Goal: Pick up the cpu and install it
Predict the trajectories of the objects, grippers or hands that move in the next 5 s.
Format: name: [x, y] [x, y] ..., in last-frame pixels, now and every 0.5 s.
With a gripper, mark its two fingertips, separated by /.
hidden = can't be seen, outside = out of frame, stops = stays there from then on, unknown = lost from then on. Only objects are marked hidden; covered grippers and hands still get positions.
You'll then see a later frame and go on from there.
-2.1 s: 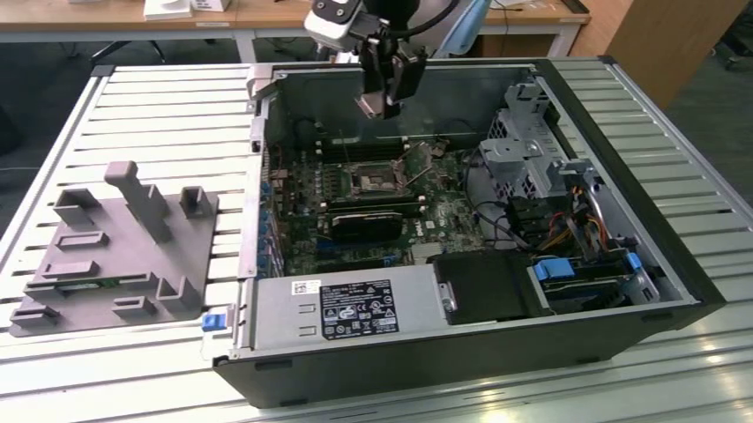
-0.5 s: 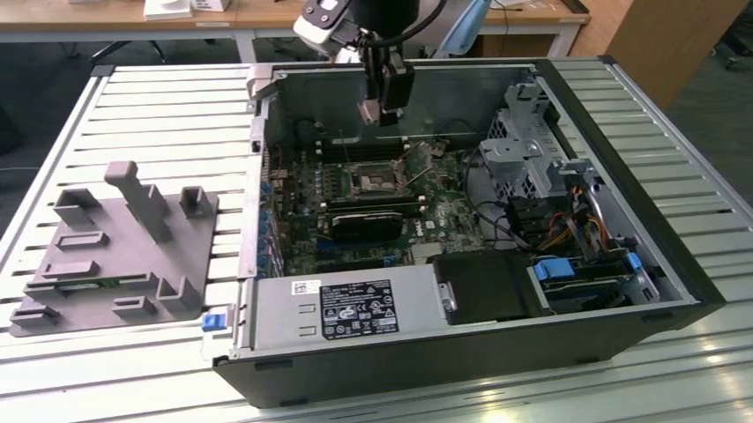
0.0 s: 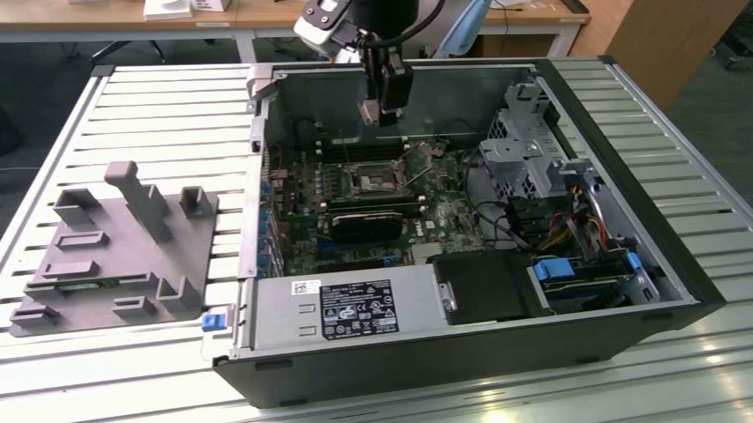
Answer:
square silver CPU: [375, 110] [376, 115] [376, 119] [376, 122] [376, 127] [376, 131] [376, 134] [376, 136] [376, 139] [376, 142] [376, 145]
gripper: [386, 136]/[376, 114] [385, 138]/[377, 116] [385, 142]/[377, 120] [384, 147]/[377, 125] [385, 151]/[379, 129] [384, 155]/[378, 133] [384, 158]/[378, 136] [384, 158]/[378, 136] [384, 161]/[378, 139] [383, 164]/[377, 143] [383, 168]/[377, 147]

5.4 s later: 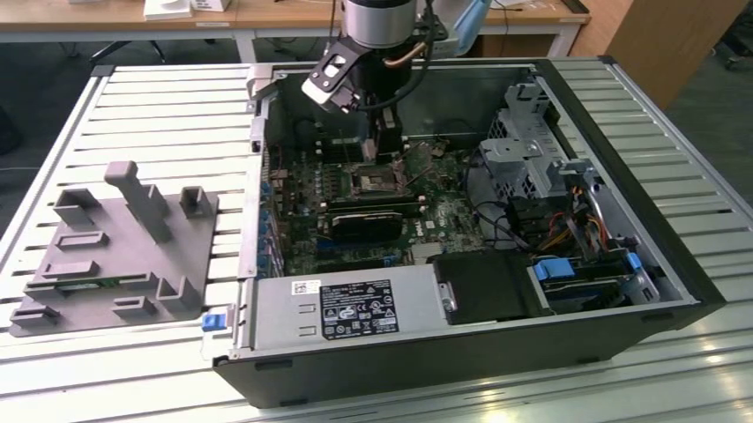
square silver CPU: [376, 148] [376, 152] [376, 156] [376, 160] [376, 162] [376, 164] [376, 167] [376, 169] [376, 171] stops
gripper: [383, 171]/[377, 150] [383, 175]/[377, 153] [383, 178]/[377, 157] [382, 182]/[377, 161] [382, 185]/[376, 164] [381, 186]/[376, 165] [381, 188]/[376, 167] [381, 191]/[376, 170] stops

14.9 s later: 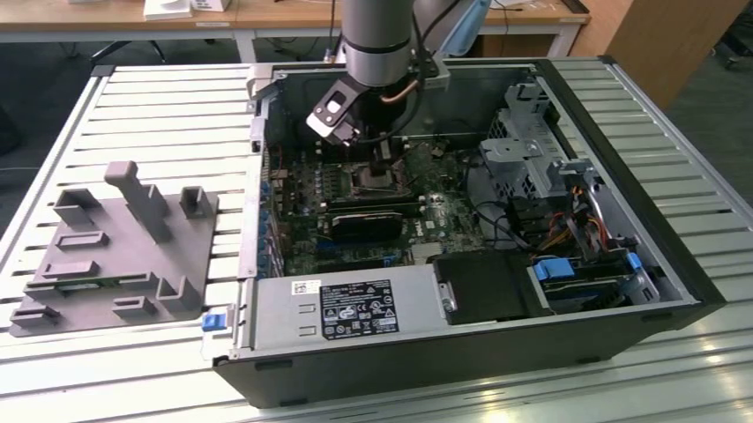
gripper: [379, 186]/[377, 178] [378, 179]/[378, 178] [378, 176]/[378, 175] [378, 173]/[378, 173] [378, 170]/[378, 170] [378, 166]/[378, 165] [379, 159]/[379, 159] [379, 152]/[379, 152] stops

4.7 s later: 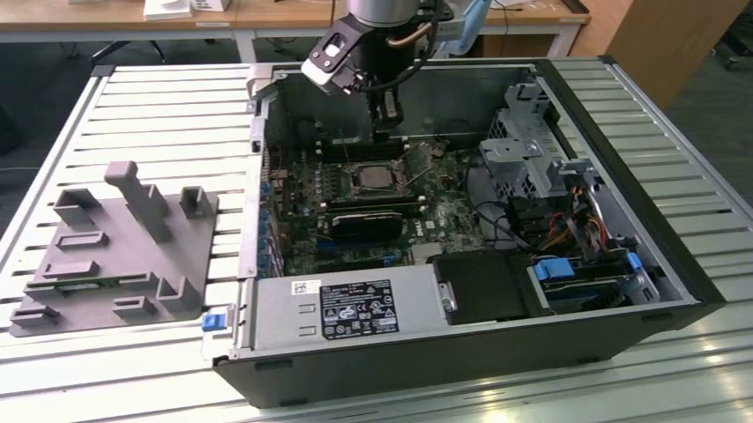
gripper: [380, 150]/[380, 150] [385, 150]/[385, 150] [388, 149]/[388, 148] [389, 144]/[389, 143] [391, 148]/[391, 148] [403, 148]/[403, 148] [412, 151]/[411, 151] [420, 153]/[419, 153] [423, 154]/[423, 153] [429, 153]/[428, 153] [431, 153]/[431, 153]

